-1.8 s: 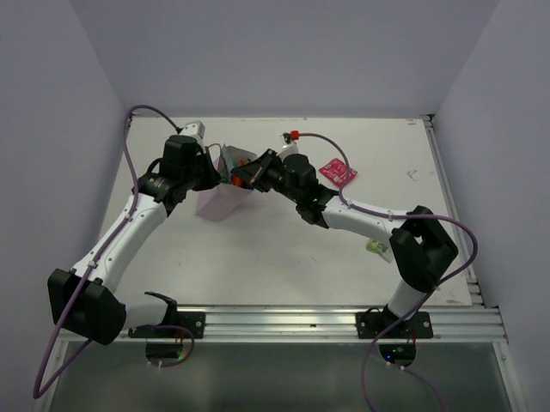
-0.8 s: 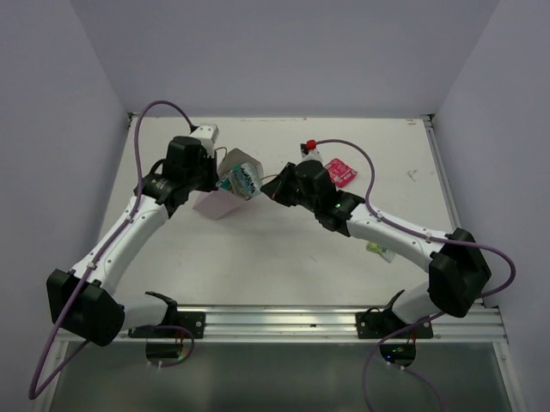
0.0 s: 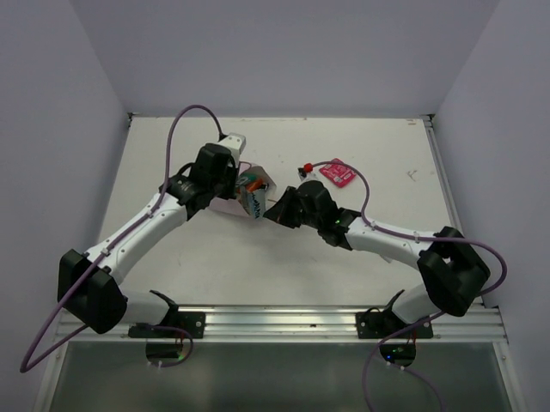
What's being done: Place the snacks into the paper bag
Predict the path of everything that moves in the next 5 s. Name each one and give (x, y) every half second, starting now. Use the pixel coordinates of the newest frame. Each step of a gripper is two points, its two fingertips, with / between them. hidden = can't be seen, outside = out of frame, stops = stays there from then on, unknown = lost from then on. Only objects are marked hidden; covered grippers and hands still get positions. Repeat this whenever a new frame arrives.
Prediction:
light blue snack packet: (256, 203) (258, 204) (259, 205) (259, 205) (258, 205) (258, 203) (258, 198) (249, 187) (245, 184) hidden hidden
robot's left gripper: (233, 185)/(233, 185) (232, 188)/(232, 188) (233, 188)/(233, 188) (233, 188)/(233, 188) (233, 188)/(233, 188) (231, 187)/(232, 187) (228, 186)/(228, 186) (225, 184)/(225, 184) (225, 183)/(225, 183) (223, 181)/(224, 181) (220, 182)/(220, 182)
robot's right gripper: (265, 214)/(265, 215) (264, 219)/(267, 219) (262, 220)/(270, 222) (264, 209)/(276, 215) (262, 209)/(269, 213) (257, 205)/(261, 208) (256, 198)/(256, 198) (242, 184)/(242, 184) (236, 184)/(236, 184) (224, 182)/(225, 183) (224, 186)/(232, 191)

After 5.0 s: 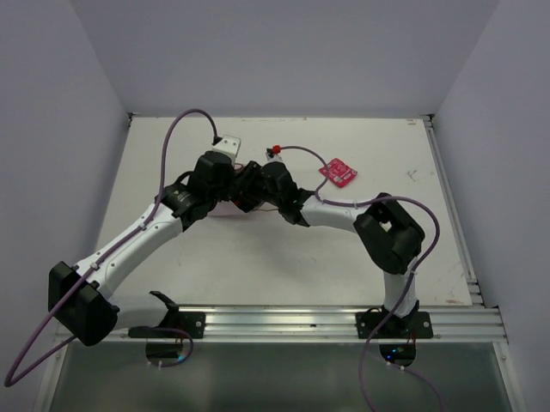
green snack packet: hidden (381, 249) (381, 249) (380, 249) (344, 239) (311, 233) (306, 234) (306, 234) (302, 232) (306, 229) (315, 232)
robot's right gripper: (224, 185)/(233, 191) (245, 186)/(258, 189) (332, 197)/(348, 202) (374, 226)/(388, 234) (334, 225)/(347, 232) (294, 220)/(309, 223) (309, 239)/(327, 243) (307, 240)/(323, 245) (309, 238)/(318, 240) (317, 239)/(317, 239) (330, 241)/(330, 241)

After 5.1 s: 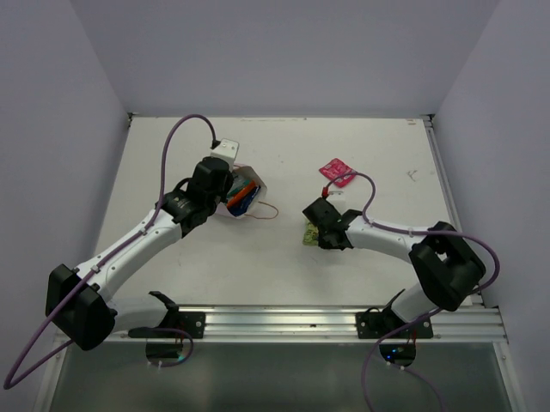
green snack packet: (317, 233) (316, 234) (316, 234) hidden (335, 235) (335, 234) (342, 231) (345, 228) (341, 228) (317, 230) (304, 206)
robot's right gripper: (328, 242)/(331, 242) (316, 239)/(331, 240) (302, 235)/(315, 236) (323, 244)/(335, 243) (343, 246)/(357, 250) (334, 245)/(346, 252) (339, 242)/(348, 248) (344, 241)/(346, 243) (340, 242)/(343, 242) (325, 242)/(325, 242) (313, 221)/(313, 221)

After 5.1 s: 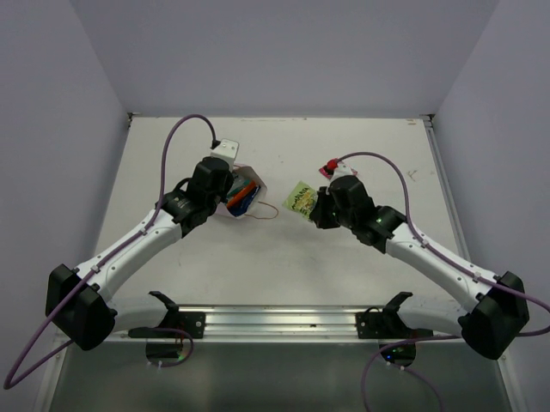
green snack packet: (302, 201) (269, 196) (244, 191) (238, 189) hidden hidden (228, 179) stops
robot's right gripper: (311, 215)/(311, 215) (281, 207)/(281, 207) (249, 199)/(249, 199) (228, 192)/(228, 192) (220, 188)/(224, 188) (234, 182)/(249, 178) (310, 167)/(326, 168) (335, 180)/(348, 185) (345, 175)/(354, 186) (345, 169)/(352, 181) (346, 176)/(346, 176)

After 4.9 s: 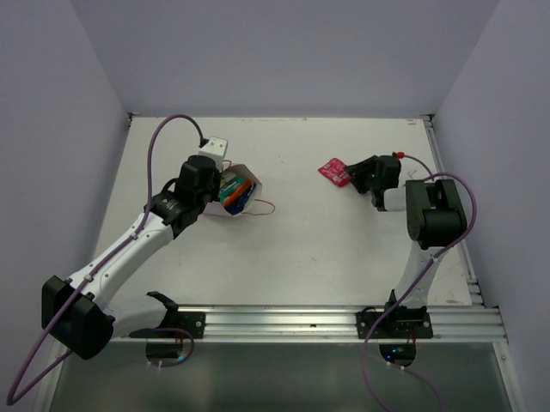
red snack packet: (336, 173) (333, 175) (336, 170) (302, 171) (258, 184) (237, 188) (234, 179) (232, 181) (231, 190) (228, 190) hidden
robot's left gripper: (211, 181)/(212, 181) (211, 181)/(212, 181) (211, 181)/(211, 181) (211, 180)/(211, 180) (211, 180)/(211, 180) (210, 180)/(211, 180) (210, 180)/(210, 180) (211, 180)/(211, 180) (219, 184)/(220, 184) (221, 187)/(222, 187) (224, 186)/(224, 186)
robot's right gripper: (344, 169)/(349, 177) (345, 178)/(345, 178) (345, 167)/(345, 167) (315, 165)/(315, 165) (268, 177)/(268, 177) (244, 180)/(244, 180) (241, 170)/(241, 170) (240, 175)/(240, 175) (236, 188)/(236, 188) (227, 184)/(227, 184) (223, 185)/(223, 185)

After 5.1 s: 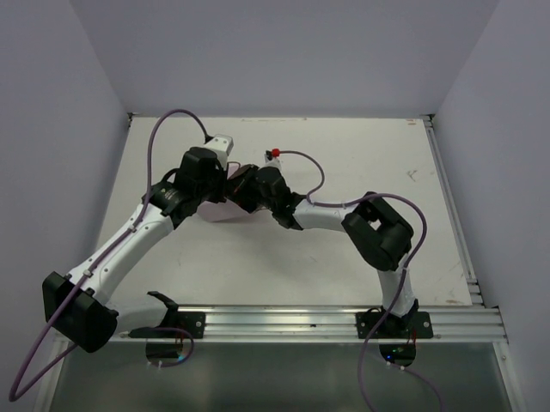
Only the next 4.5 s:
pink paper bag: (231, 195) (232, 193) (233, 190) (231, 182) (217, 157) (196, 158) stops
light blue snack packet: hidden hidden hidden (236, 180) (221, 151) (198, 147) stops
red snack packet: hidden (228, 187) (227, 182) (224, 173) (208, 149) (185, 150) stops
robot's left gripper: (224, 187)/(224, 187) (222, 183)/(222, 183) (222, 178)/(222, 178) (212, 161)/(212, 161) (196, 136)/(196, 136) (172, 153)/(172, 153) (158, 155)/(177, 147) (138, 152)/(168, 140) (110, 175)/(150, 168) (116, 209)/(153, 201)
robot's right gripper: (223, 185)/(223, 185) (227, 180)/(239, 183) (235, 165)/(256, 165) (282, 159)/(314, 157) (311, 182)/(344, 181) (317, 192)/(350, 189) (325, 202)/(359, 198) (348, 203)/(383, 200) (375, 204)/(412, 204) (393, 210)/(430, 213)

